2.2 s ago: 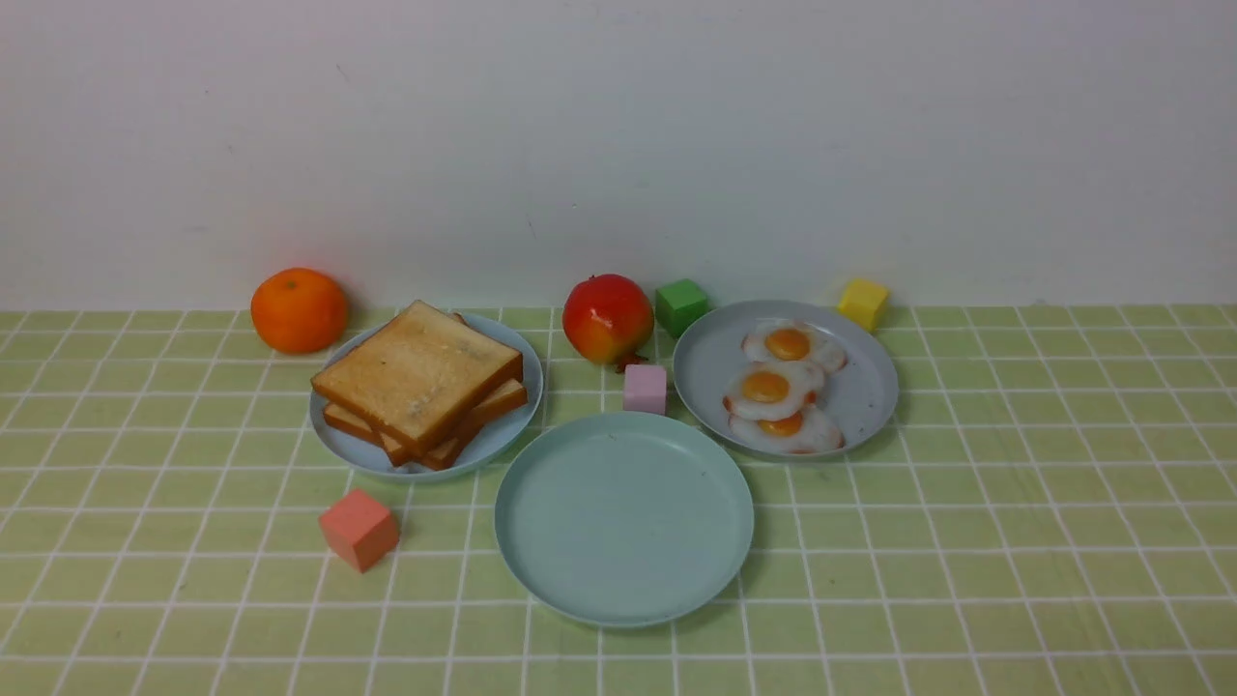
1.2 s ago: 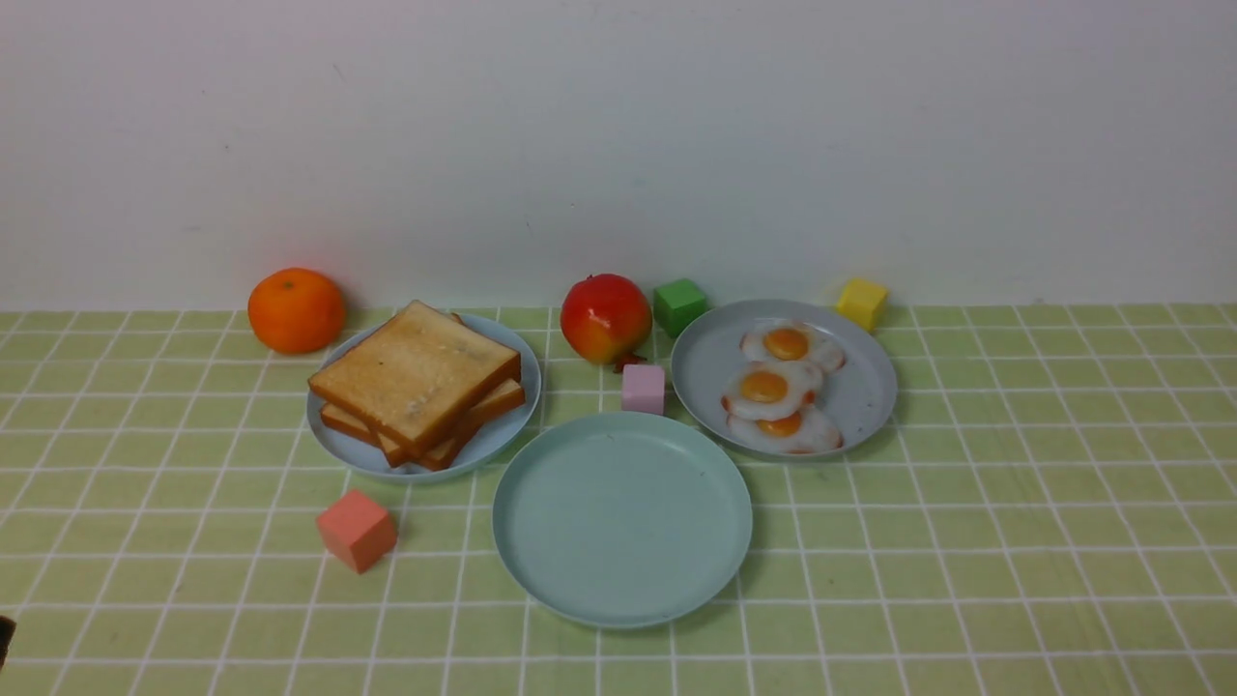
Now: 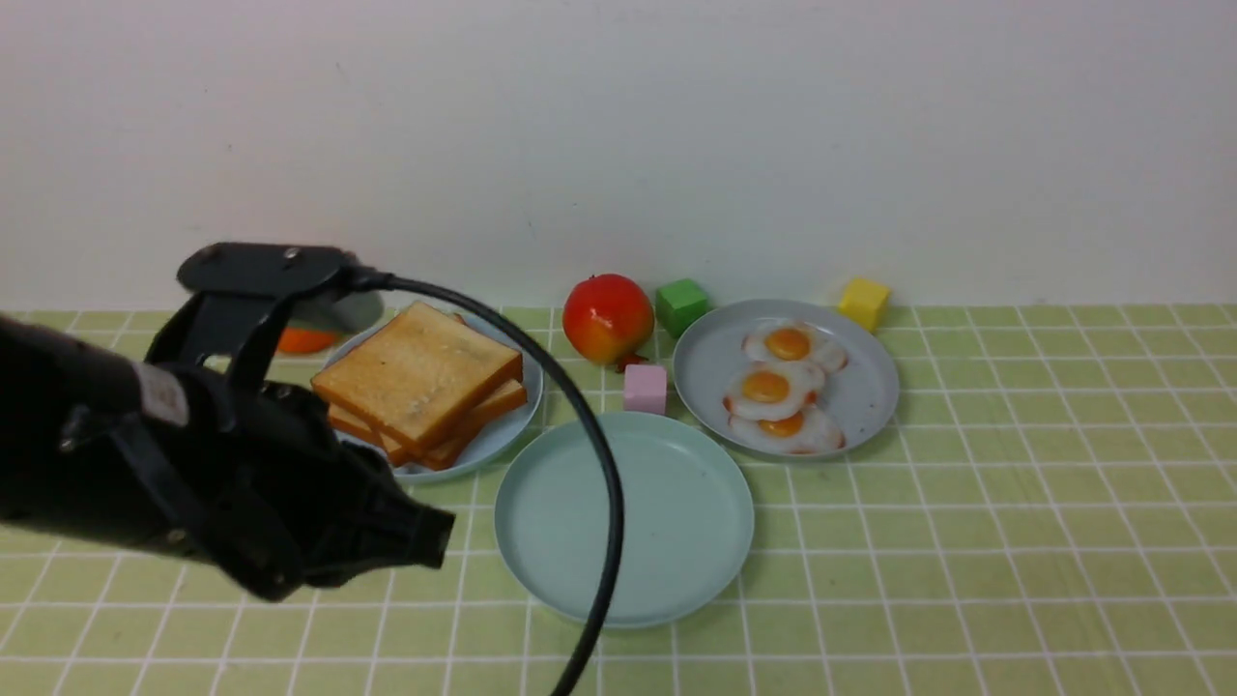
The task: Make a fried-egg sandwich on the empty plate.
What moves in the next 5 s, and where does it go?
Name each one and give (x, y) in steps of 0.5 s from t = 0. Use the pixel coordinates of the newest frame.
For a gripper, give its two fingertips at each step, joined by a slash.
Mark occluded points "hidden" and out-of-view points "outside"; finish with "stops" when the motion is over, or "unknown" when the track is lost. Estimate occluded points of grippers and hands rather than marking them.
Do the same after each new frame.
toast slice: (417, 375) (417, 375) (417, 375) (410, 377) (492, 394) (556, 456) (603, 510) (622, 528) stops
robot's left gripper: (411, 545)/(411, 545) (464, 383)/(464, 383) (456, 350)/(495, 369) (465, 377)/(478, 386) (522, 313)/(528, 317) (676, 462)/(681, 467) (667, 477)/(693, 506) (678, 323)/(686, 328) (280, 515)/(280, 515) (194, 587)/(194, 587) (201, 590)/(201, 590)
robot's right gripper: outside outside outside outside outside outside outside outside (948, 491)/(986, 503) (852, 385)/(887, 398) (811, 365)/(847, 386)

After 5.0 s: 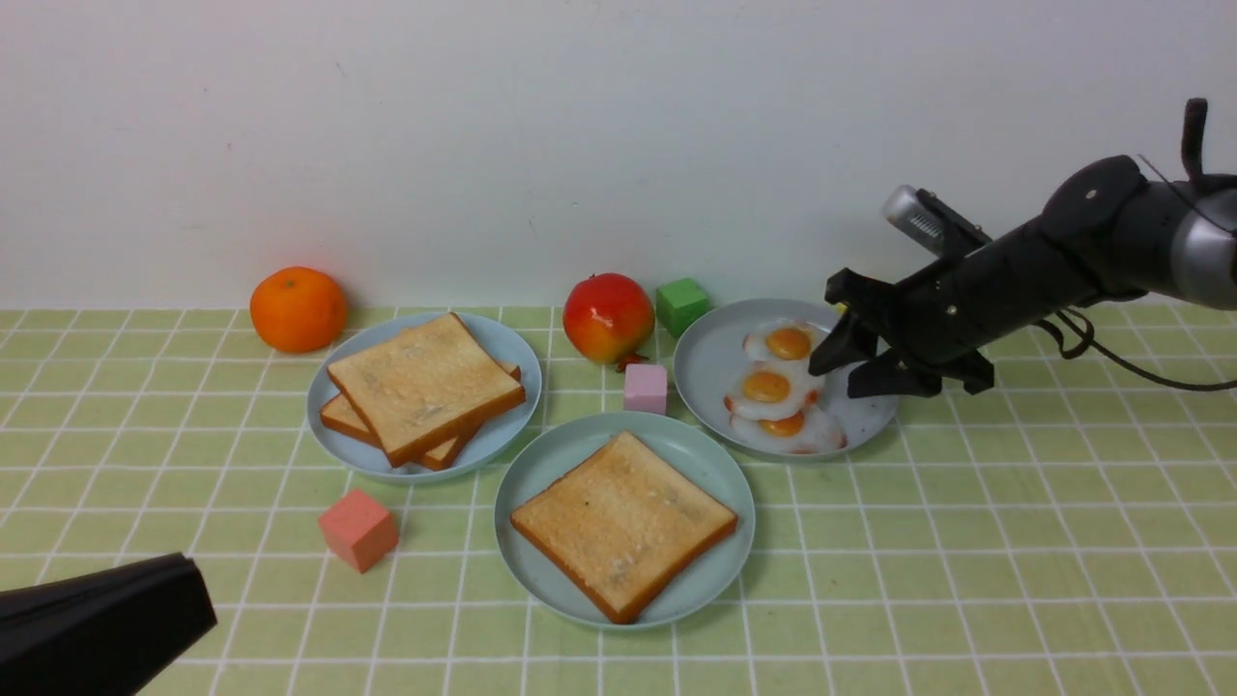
fried egg: (773, 391) (773, 391) (745, 384) (717, 378) (675, 425) (625, 507) (619, 528) stops
robot's left gripper: (201, 590)/(201, 590) (201, 588)/(201, 588) (201, 588)/(201, 588) (203, 603)/(203, 603) (202, 616)/(203, 616) (203, 624)/(204, 625) (213, 627)/(216, 630) (408, 630)/(409, 631) (438, 386)/(438, 386) (455, 367)/(488, 388) (452, 395)/(486, 423)
robot's right gripper: (811, 365)/(847, 386) (785, 371)/(817, 396) (794, 374)/(813, 390) (804, 296)/(812, 303) (640, 440)/(651, 444) (629, 476)/(640, 482) (747, 412)/(795, 423) (1053, 323)/(1054, 323) outside outside outside

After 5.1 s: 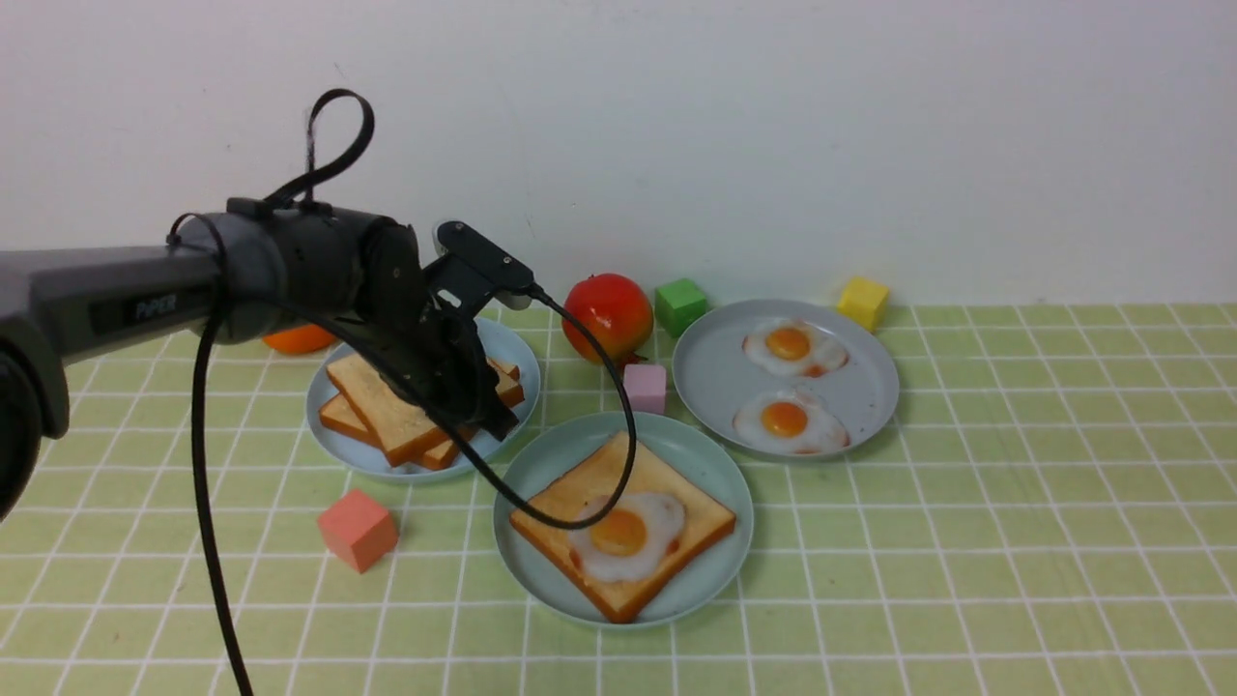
toast slice: (425, 389) (490, 427) (549, 464) (582, 489) (601, 500) (613, 508) (620, 512) stops
robot's left gripper: (455, 399)/(481, 420) (458, 359)/(460, 360) (641, 451)/(644, 453) (660, 481)/(663, 483) (676, 484)/(683, 489) (672, 484)/(704, 507) (673, 309)/(673, 309) (398, 501)/(398, 501) (243, 675)/(243, 675) (249, 691)/(249, 691) (250, 694)/(250, 694)

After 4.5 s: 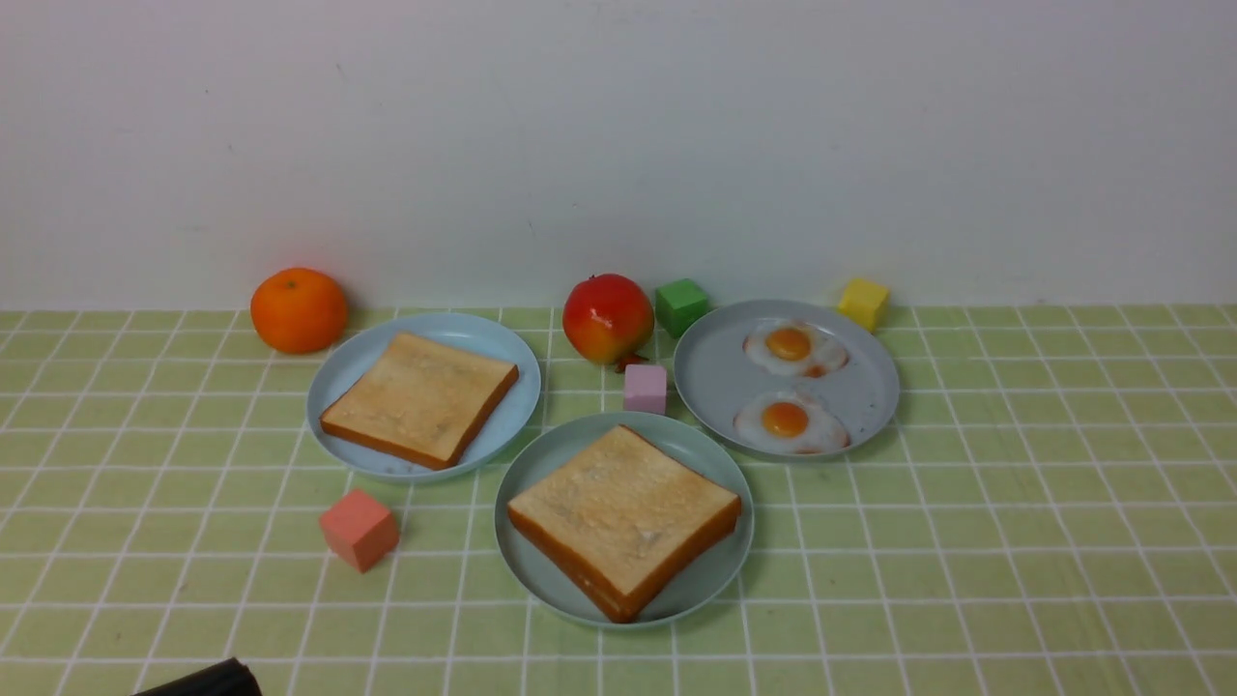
robot's left gripper: (249, 691)/(249, 691) (250, 694)/(250, 694) (250, 694)/outside (249, 693)/outside (248, 692)/outside (246, 689)/outside outside outside stops

